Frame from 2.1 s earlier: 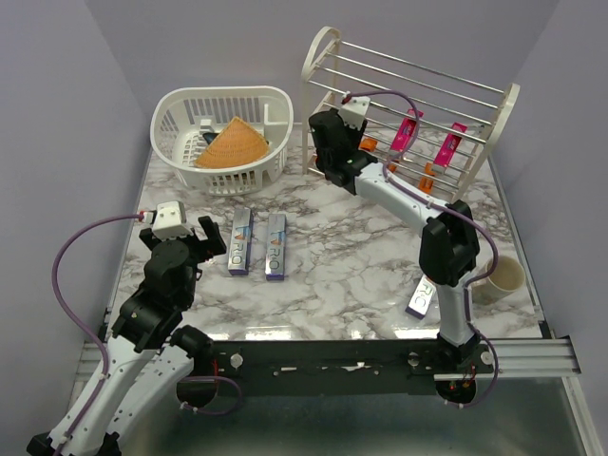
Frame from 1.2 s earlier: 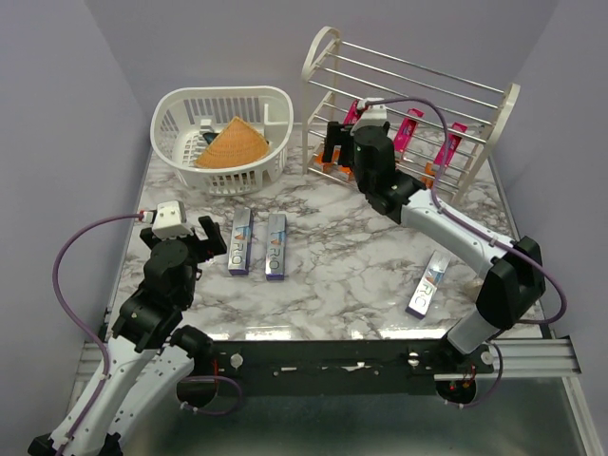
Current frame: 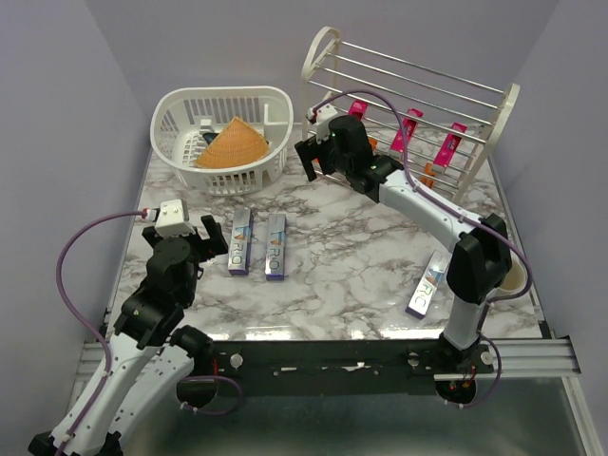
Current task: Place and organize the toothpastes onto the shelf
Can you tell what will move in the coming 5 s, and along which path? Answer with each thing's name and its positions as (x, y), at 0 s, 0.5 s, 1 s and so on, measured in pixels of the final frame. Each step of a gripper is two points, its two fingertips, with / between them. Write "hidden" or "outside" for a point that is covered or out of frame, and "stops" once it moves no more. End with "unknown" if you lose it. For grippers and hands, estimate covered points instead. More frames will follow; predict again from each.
silver and purple toothpaste box: (240, 241) (240, 241) (240, 241) (240, 241) (240, 241) (240, 241) (240, 241) (241, 241) (241, 241) (240, 241) (247, 220)
robot's left gripper: (181, 230)/(218, 223) (181, 230)/(218, 223) (181, 229)/(217, 222) (182, 228)/(218, 222) (195, 230)/(230, 225) (211, 252)/(243, 243) (221, 267)/(250, 258) (236, 266)/(259, 262) (238, 266)/(260, 260) (242, 268)/(256, 263) (243, 255)/(258, 251)
robot's right gripper: (305, 164)/(332, 147) (311, 160)/(339, 143) (316, 152)/(344, 136) (317, 160)/(345, 143) (347, 205)/(375, 191) (376, 224)/(406, 217) (388, 221)/(418, 217) stops

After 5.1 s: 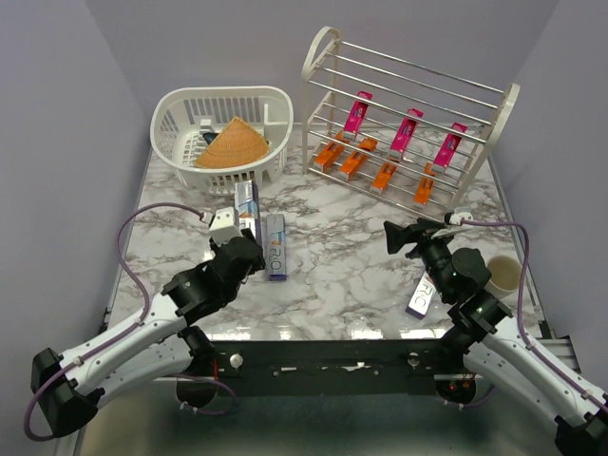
silver and purple toothpaste box: (249, 215) (275, 197) (304, 176) (331, 105) (347, 53) (351, 62) stops
robot's left gripper: (244, 250)/(260, 247) (260, 231)/(277, 234) (283, 218)/(299, 223) (308, 140)/(326, 147) (317, 83)/(335, 90) (327, 85)/(344, 93) (327, 73)/(345, 79) (331, 71)/(348, 76) (326, 66)/(357, 76) (291, 70)/(329, 78) (257, 201)/(291, 201)
robot's right gripper: (387, 221)/(418, 218) (382, 223)/(412, 219) (368, 229)/(395, 220) (371, 228)/(399, 221) (364, 232)/(392, 224) (361, 235)/(388, 227) (360, 234)/(387, 226) stops

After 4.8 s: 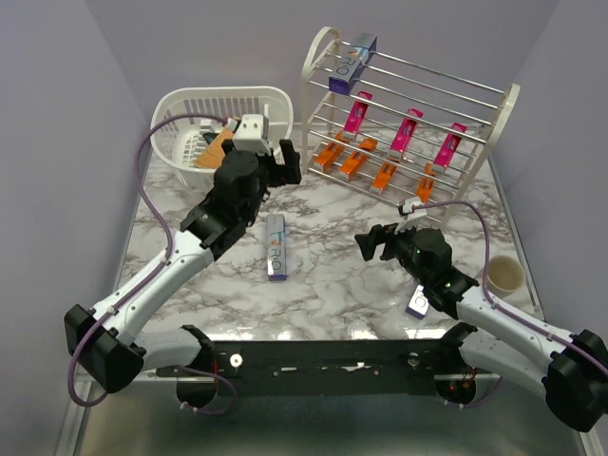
silver and purple toothpaste box: (276, 247) (276, 247) (276, 247) (279, 243) (282, 242) (280, 243) (289, 220) (303, 185) (311, 209) (323, 218) (336, 223)
robot's left gripper: (261, 152)/(297, 153) (252, 251)/(285, 249) (254, 275)/(285, 270) (266, 274)/(294, 270) (266, 273)/(290, 270) (275, 271)/(292, 269) (277, 264)/(289, 262) (291, 220)/(303, 220) (295, 238)/(305, 237) (310, 253)/(316, 251) (318, 254)/(322, 252)
robot's right gripper: (357, 235)/(384, 226) (356, 235)/(383, 226) (356, 235)/(383, 226) (356, 235)/(383, 227) (356, 236)/(383, 227) (356, 236)/(383, 228) (356, 236)/(383, 227) (358, 232)/(384, 224) (351, 238)/(371, 231) (338, 240)/(349, 238) (338, 231)/(343, 232)

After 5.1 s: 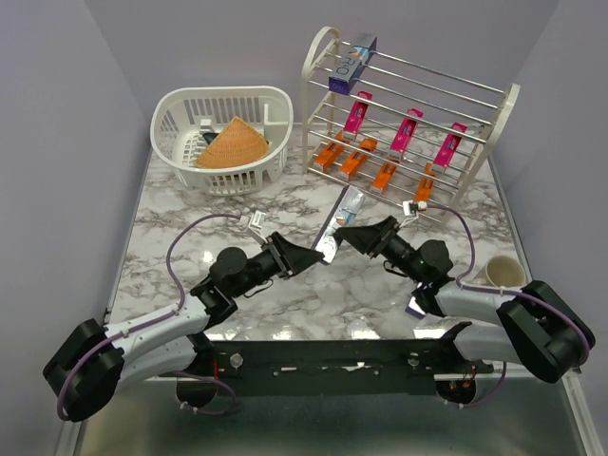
silver and purple toothpaste box: (339, 224) (346, 228) (349, 227) (352, 230) (355, 233) (357, 233) (359, 232) (356, 209) (375, 139) (403, 83) (406, 66)
robot's left gripper: (319, 254)/(324, 252) (326, 258)/(330, 256) (323, 259)/(333, 257) (313, 252)/(338, 263) (319, 258)/(348, 275) (332, 257)/(351, 267) (334, 256)/(350, 265) (330, 243)/(346, 251) (340, 169)/(360, 176) (373, 110)/(392, 118) (373, 96)/(391, 103)
robot's right gripper: (339, 229)/(344, 230) (341, 224)/(344, 225) (344, 222)/(345, 223) (349, 226)/(351, 228) (354, 227)/(357, 229) (356, 227)/(358, 230) (356, 226)/(360, 231) (377, 229)/(392, 227) (386, 236)/(409, 236) (384, 239)/(409, 239) (381, 241)/(407, 241)

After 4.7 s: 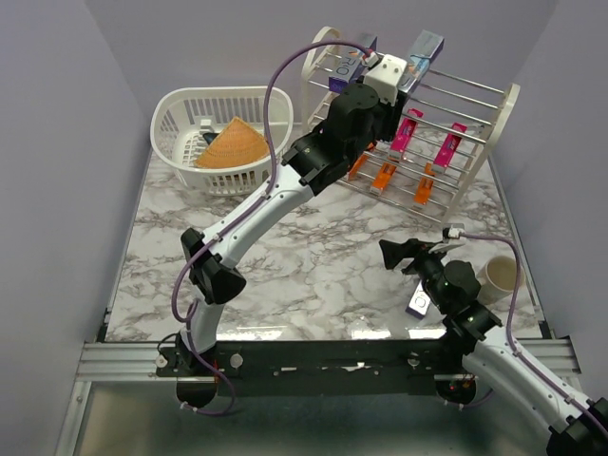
silver and purple toothpaste box: (413, 70) (402, 63) (400, 76) stops
silver and purple toothpaste box: (427, 284) (427, 284) (427, 284) (427, 284) (427, 284) (427, 284) (427, 284) (427, 284) (427, 285) (390, 275) (347, 277)
robot's left gripper: (379, 101)/(397, 109) (372, 94)/(389, 100) (375, 94)/(392, 100) (378, 91)/(395, 96) (375, 88)/(398, 96) (371, 84)/(408, 98) (291, 128)/(332, 139) (222, 223)/(259, 229) (202, 231)/(239, 232) (205, 231)/(242, 232) (209, 230)/(245, 232)
robot's right gripper: (382, 240)/(408, 239) (380, 242)/(406, 241) (380, 242)/(406, 242) (380, 242)/(406, 242) (379, 243)/(406, 243) (380, 242)/(406, 242) (393, 237)/(421, 246) (406, 273)/(435, 289) (410, 283)/(438, 298) (380, 285)/(400, 287) (336, 295)/(358, 281)

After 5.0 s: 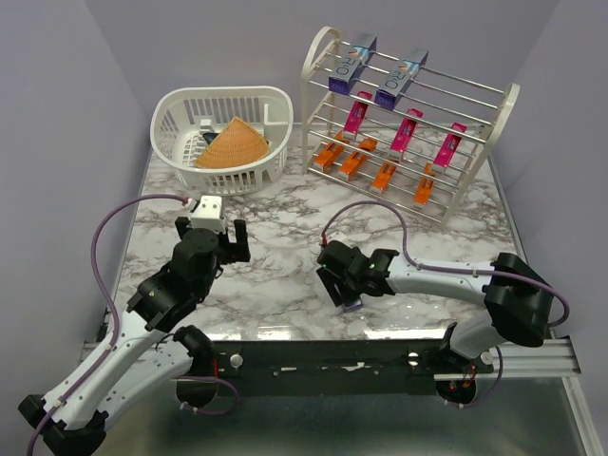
silver and purple toothpaste box: (344, 277) (340, 275) (342, 273) (343, 273) (341, 258) (367, 175) (441, 89) hidden hidden hidden (452, 95)
robot's left gripper: (210, 230)/(246, 233) (215, 230)/(251, 235) (215, 230)/(250, 234) (214, 230)/(249, 234) (213, 230)/(248, 234) (211, 230)/(246, 233) (211, 230)/(246, 233) (213, 230)/(248, 233) (213, 229)/(247, 232) (212, 229)/(246, 232) (194, 227)/(230, 225)
robot's right gripper: (336, 295)/(358, 281) (340, 308)/(363, 293) (340, 302)/(365, 295) (344, 298)/(362, 295) (340, 287)/(358, 281) (364, 210)/(386, 207) (428, 121)/(453, 126) (428, 114)/(450, 118) (437, 112)/(458, 118) (428, 106)/(461, 117) (459, 116)/(500, 129)

